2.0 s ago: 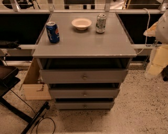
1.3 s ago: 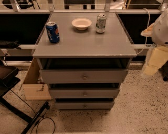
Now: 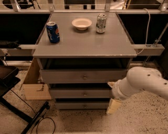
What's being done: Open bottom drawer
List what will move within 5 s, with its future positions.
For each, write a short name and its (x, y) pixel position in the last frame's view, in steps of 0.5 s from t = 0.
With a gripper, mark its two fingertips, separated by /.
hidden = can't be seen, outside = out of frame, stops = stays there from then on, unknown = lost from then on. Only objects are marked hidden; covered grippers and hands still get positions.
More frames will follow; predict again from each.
robot gripper: (108, 83)/(109, 114) (106, 86)/(105, 114) (104, 94)/(103, 119) (103, 97)/(102, 119) (102, 98)/(102, 118) (101, 98)/(102, 118) (99, 97)/(100, 117) (99, 98)/(100, 118) (99, 100)/(100, 120) stops

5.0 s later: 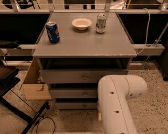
gray wooden drawer: (85, 104) (85, 104) (85, 104) (85, 104) (85, 104) (85, 104) (85, 105) (85, 106) stops
robot gripper: (99, 101)/(100, 120) (98, 99)/(99, 117) (97, 99)/(99, 118) (97, 101)/(98, 117) (97, 102)/(98, 112) (97, 103)/(99, 111) (98, 105)/(99, 110) (98, 107)/(99, 111) (98, 108)/(99, 111) (116, 124)/(117, 128) (120, 130)/(122, 133)

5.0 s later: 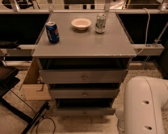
gray wooden drawer: (85, 107) (85, 107) (85, 107) (85, 107) (85, 107) (85, 107) (85, 107) (85, 108) (85, 110) (85, 114) (85, 115)
robot gripper: (120, 130)/(122, 133) (108, 120)/(111, 129) (100, 108)/(104, 124) (96, 101)/(101, 123) (93, 104)/(98, 124) (91, 103)/(97, 124) (91, 104)/(96, 124) (95, 108)/(98, 121) (103, 114)/(105, 119) (106, 120)/(108, 124) (107, 122)/(109, 127)

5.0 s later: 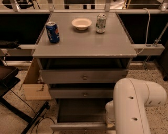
gray wooden drawer: (85, 115) (85, 115) (85, 115) (85, 115) (85, 115) (85, 116) (85, 118) (85, 121) stops
robot gripper: (107, 122)/(109, 127) (107, 122)/(110, 128) (108, 119)/(111, 132) (108, 116)/(112, 133) (108, 117)/(112, 133) (109, 124)/(113, 133) (110, 129)/(112, 133) (111, 133)/(114, 133) (112, 133)/(114, 133) (112, 133)/(115, 133) (115, 128)/(119, 133)

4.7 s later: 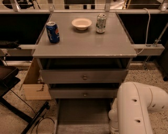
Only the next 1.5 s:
robot gripper: (112, 132)/(115, 133) (116, 125)/(121, 133) (120, 119)/(128, 133) (122, 114)/(133, 133)

